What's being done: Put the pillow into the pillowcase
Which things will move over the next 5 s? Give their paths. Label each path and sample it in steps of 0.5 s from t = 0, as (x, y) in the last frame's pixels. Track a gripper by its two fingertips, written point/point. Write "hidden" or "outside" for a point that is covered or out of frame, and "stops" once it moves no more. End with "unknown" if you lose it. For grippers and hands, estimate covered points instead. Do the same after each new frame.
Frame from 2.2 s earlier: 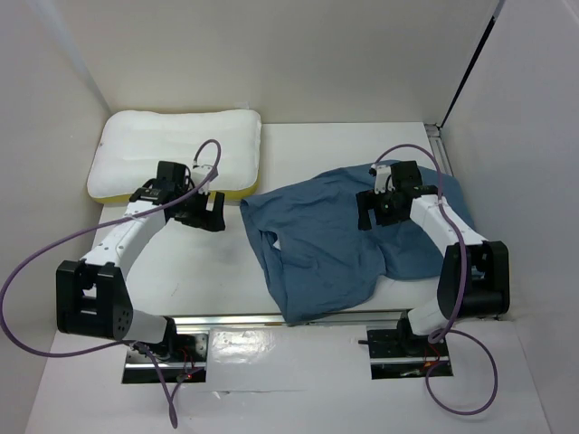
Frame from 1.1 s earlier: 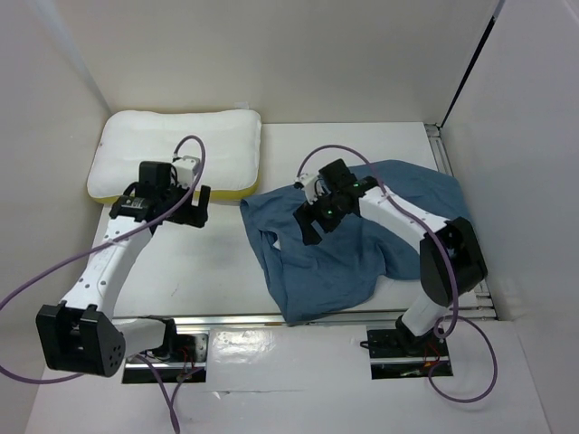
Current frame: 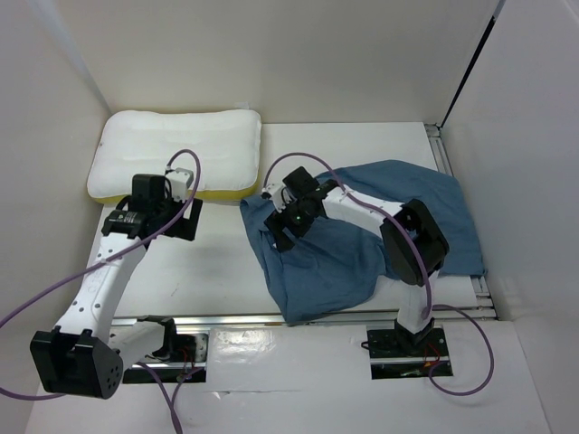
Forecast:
robot's left gripper: (164, 220)/(194, 229) (164, 221)/(195, 229) (167, 223)/(196, 231) (169, 222)/(198, 231) (173, 222)/(201, 232) (179, 192)/(206, 201) (179, 192)/(207, 202) (176, 198)/(203, 208) (175, 199)/(202, 210) (186, 157)/(213, 168) (205, 142)/(223, 160)
robot's right gripper: (279, 250)/(292, 234) (287, 248)/(289, 245) (291, 244)/(293, 243) (292, 239)/(292, 239) (308, 220)/(308, 220) (319, 213)/(319, 213) (315, 228)/(317, 226) (292, 236)/(304, 226) (300, 225)/(300, 225) (311, 221)/(311, 221) (315, 222)/(315, 222)

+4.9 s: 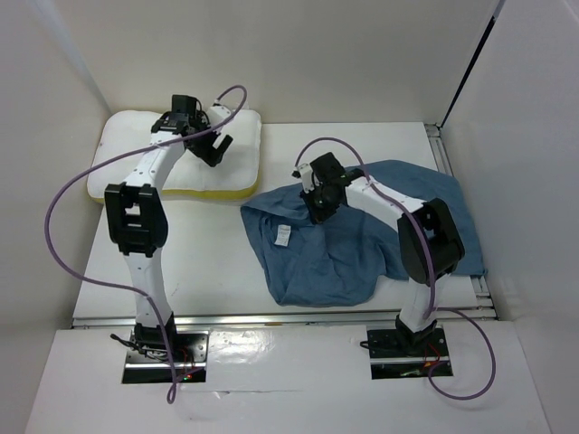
white pillow with yellow edge: (175, 154) (176, 154) (177, 155) (178, 159) (183, 176) (187, 213) (187, 226) (187, 231) (189, 228) (194, 216) (203, 201)
blue pillowcase: (356, 231) (357, 231) (357, 231) (357, 231) (357, 231) (359, 230) (361, 227) (362, 226) (362, 227) (363, 226) (366, 224)
robot's left gripper: (201, 143)/(221, 160) (214, 139)/(227, 159) (221, 152)/(225, 159) (221, 161)/(223, 163) (184, 161)/(185, 161) (184, 212)/(184, 212) (183, 223)/(183, 223) (190, 229)/(191, 229) (212, 225)/(212, 226) (226, 218)/(226, 218) (233, 202)/(234, 202)
robot's right gripper: (314, 221)/(314, 221) (320, 224)/(320, 224) (320, 221)/(320, 221) (318, 218)/(318, 218) (316, 219)/(316, 219) (316, 200)/(316, 200) (318, 195)/(318, 195) (311, 189)/(311, 189) (301, 202)/(301, 202) (297, 210)/(297, 210) (298, 224)/(298, 224)

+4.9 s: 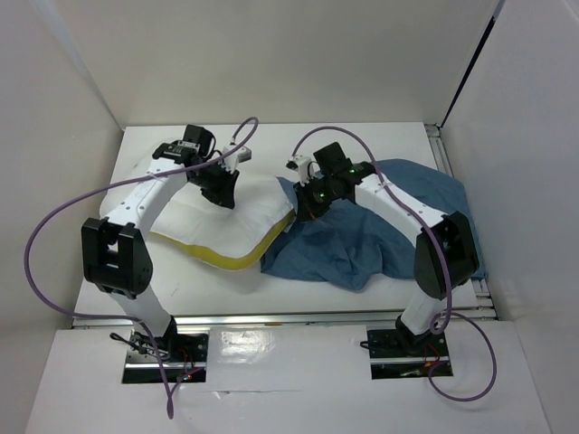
white pillow with yellow edge: (199, 203) (213, 194) (214, 197) (216, 196) (215, 188) (209, 183) (207, 182) (207, 182) (207, 180) (209, 168) (214, 162)
blue pillowcase: (365, 224) (367, 223) (369, 223) (371, 221) (376, 213) (379, 208) (380, 207) (380, 207) (380, 206) (382, 198) (380, 197)
robot's left gripper: (233, 205)/(233, 206) (243, 201)/(244, 201) (251, 208)/(252, 208) (255, 205)/(255, 205) (256, 195)/(256, 195) (246, 185)/(251, 186) (208, 199)/(228, 215) (214, 219)/(225, 248) (234, 220)/(239, 247) (245, 207)/(245, 207) (247, 179)/(247, 179)
robot's right gripper: (298, 220)/(298, 220) (298, 222)/(298, 222) (289, 209)/(289, 209) (286, 206)/(288, 204) (284, 207)/(297, 194) (291, 220)/(302, 207) (296, 226)/(308, 212) (296, 225)/(308, 212) (297, 227)/(309, 214) (305, 227)/(317, 213) (307, 217)/(320, 204)

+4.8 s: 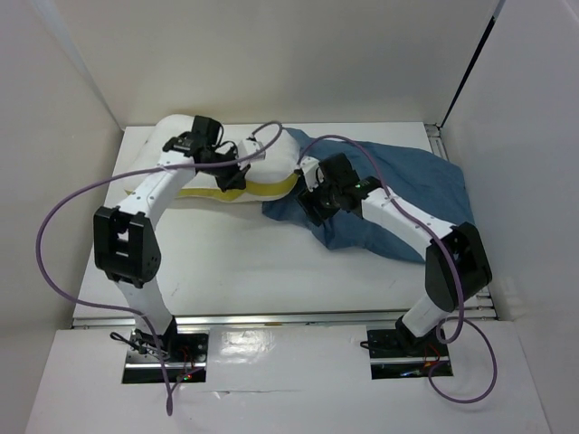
white pillow with yellow edge: (213, 162) (216, 163) (216, 164) (207, 166) (198, 168) (198, 169) (199, 172) (198, 176) stops
blue pillowcase: (380, 197) (379, 198) (379, 198) (377, 198) (375, 197) (376, 197) (376, 198) (373, 202) stops
robot's left gripper: (245, 187)/(245, 187) (248, 178)/(248, 178) (241, 179)/(241, 179) (239, 182)/(239, 182) (234, 179)/(234, 179) (234, 181)/(234, 181) (236, 190)/(236, 190) (243, 201)/(243, 201) (239, 214)/(239, 214) stops
robot's right gripper: (308, 219)/(322, 205) (295, 215)/(305, 204) (289, 220)/(296, 208) (289, 207)/(296, 198) (284, 202)/(289, 197) (293, 206)/(293, 206) (294, 200)/(294, 200) (287, 221)/(287, 221) (285, 237)/(287, 232) (296, 204)/(299, 202) (278, 197)/(283, 195)

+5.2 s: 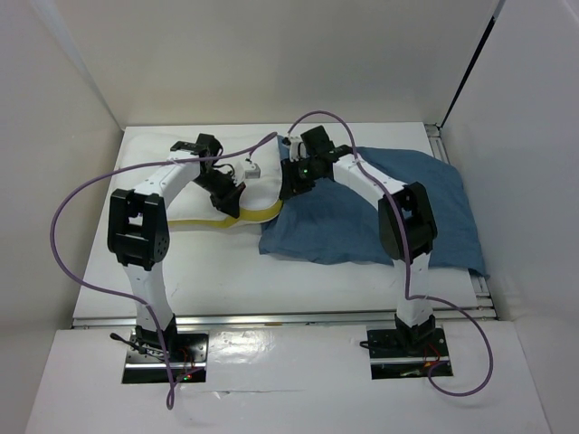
white pillow with yellow edge: (197, 179) (197, 179) (197, 178) (197, 178) (201, 179) (207, 181) (214, 194) (216, 205) stops
robot's left gripper: (238, 216)/(238, 216) (238, 215)/(238, 215) (238, 213)/(238, 213) (239, 214)/(239, 214) (245, 214)/(245, 214) (255, 214)/(255, 214) (252, 233)/(252, 233) (262, 244)/(262, 244) (265, 237)/(266, 239) (251, 210)/(258, 231) (223, 146)/(242, 165)
robot's right gripper: (280, 197)/(286, 196) (285, 187)/(300, 182) (291, 192)/(293, 192) (283, 185)/(283, 185) (280, 181)/(280, 181) (276, 173)/(276, 173) (285, 173)/(285, 173) (277, 183)/(277, 183) (287, 187)/(293, 187) (311, 170)/(323, 170) (304, 165)/(315, 164)

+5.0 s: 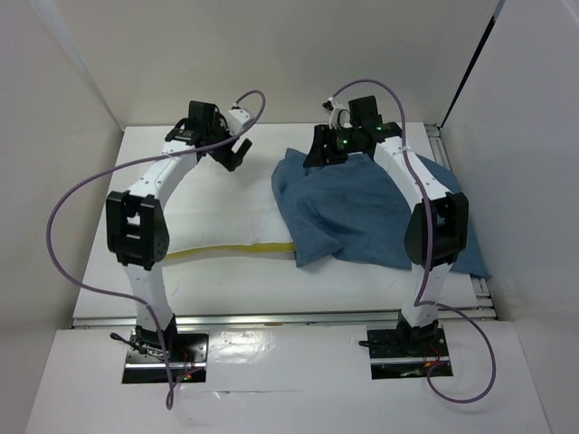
white pillow with yellow edge: (214, 203) (214, 203) (214, 204) (213, 214) (214, 217) (214, 217) (214, 218) (217, 221) (226, 228) stops
blue pillowcase: (373, 210) (373, 210) (373, 210) (373, 216) (373, 218) (373, 218) (373, 218) (375, 219) (381, 219) stops
robot's left gripper: (223, 144)/(242, 162) (238, 152)/(251, 166) (244, 170)/(244, 170) (247, 184)/(247, 184) (248, 184)/(248, 184) (248, 185)/(248, 185) (248, 186)/(248, 186) (251, 188)/(251, 188) (256, 194)/(256, 194) stops
robot's right gripper: (304, 165)/(315, 164) (298, 154)/(313, 153) (302, 161)/(319, 164) (298, 152)/(314, 155) (291, 168)/(305, 171) (289, 169)/(294, 171) (288, 169)/(292, 169) (291, 164)/(296, 165) (292, 162)/(300, 164) (293, 161)/(297, 162) (292, 163)/(292, 163)

